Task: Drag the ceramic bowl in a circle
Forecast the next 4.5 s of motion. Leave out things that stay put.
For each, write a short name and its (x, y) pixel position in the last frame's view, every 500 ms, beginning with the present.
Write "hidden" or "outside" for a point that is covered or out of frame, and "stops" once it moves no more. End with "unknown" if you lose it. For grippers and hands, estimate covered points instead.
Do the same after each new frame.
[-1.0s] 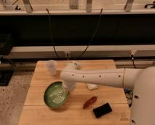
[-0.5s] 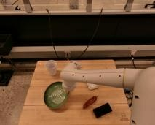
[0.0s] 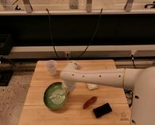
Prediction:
green ceramic bowl: (56, 96) (56, 97) (56, 97) (55, 98) (56, 98) (55, 98) (55, 99) (54, 99) (57, 99) (55, 99)

